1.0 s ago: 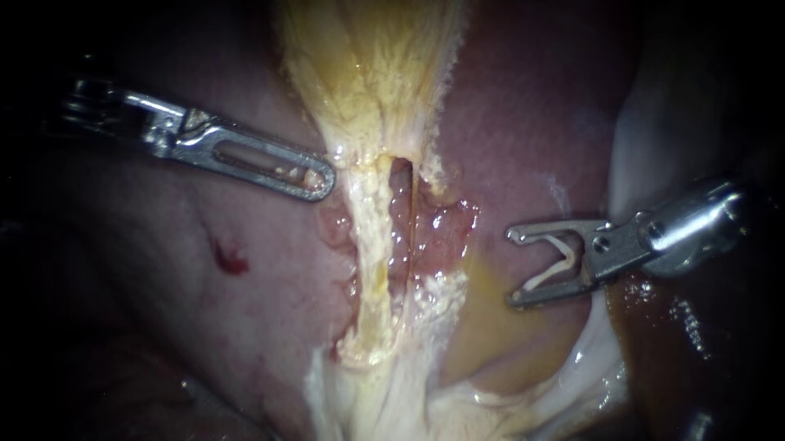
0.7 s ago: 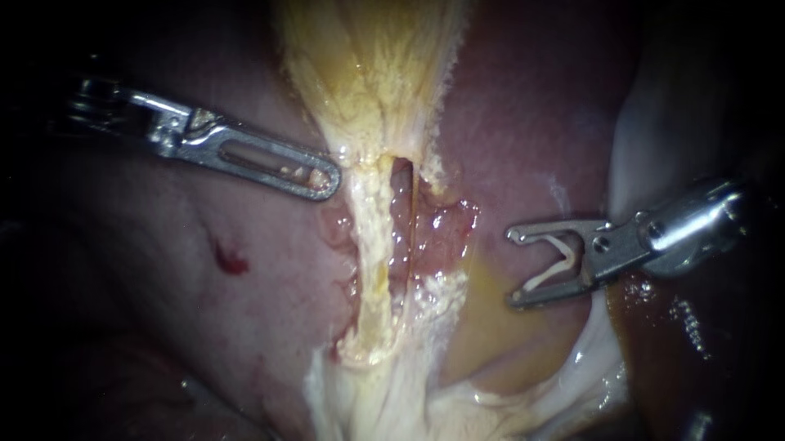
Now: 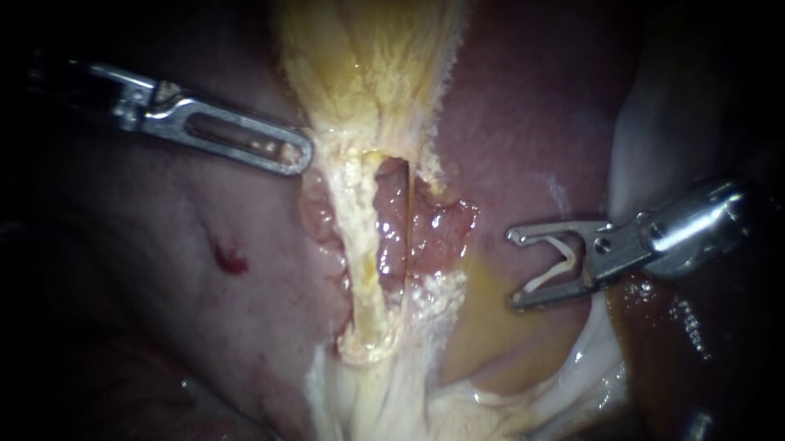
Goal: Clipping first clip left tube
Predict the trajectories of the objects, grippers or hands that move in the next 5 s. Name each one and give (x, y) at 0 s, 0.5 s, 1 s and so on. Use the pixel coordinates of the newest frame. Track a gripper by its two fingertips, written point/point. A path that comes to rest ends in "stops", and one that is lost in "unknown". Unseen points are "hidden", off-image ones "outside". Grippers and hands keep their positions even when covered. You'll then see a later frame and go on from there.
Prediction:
white surgical clip: (549, 261) (551, 262) (524, 266) (488, 265) (453, 263) (417, 262) (402, 262) (374, 285) (358, 309) (352, 313) (358, 322)
thick pale tube (cystic duct): (361, 250) (336, 238) (342, 240) (344, 240) (345, 241) (347, 241) (347, 241) (344, 240) (338, 240) (338, 243) (340, 248)
left gripper: (312, 153)/(308, 158) (272, 134)/(269, 138) (281, 135)/(277, 140) (283, 135)/(280, 140) (286, 136)/(282, 140) (288, 136)/(285, 141) (288, 136)/(285, 141) (294, 134)/(290, 139) stops
right gripper: (508, 234)/(512, 301) (509, 234)/(513, 303) (478, 236)/(482, 310) (443, 238)/(446, 308) (407, 241)/(410, 307) (372, 243)/(374, 305) (362, 244)/(358, 305) (337, 261)/(332, 331) (314, 281)/(314, 351) (301, 290)/(308, 355) (304, 301)/(317, 370)

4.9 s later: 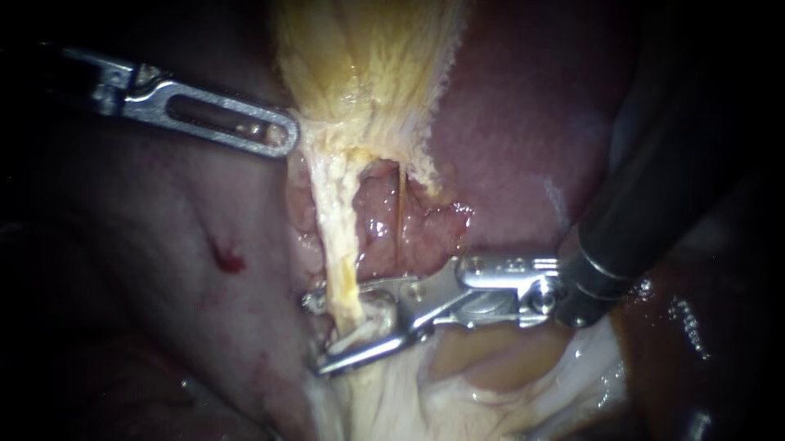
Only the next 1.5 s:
white surgical clip: (357, 321) (361, 325) (348, 316) (341, 311)
right gripper: (303, 300)/(315, 369) (309, 304)/(323, 375) (299, 307)/(304, 343) (293, 309)/(293, 323)

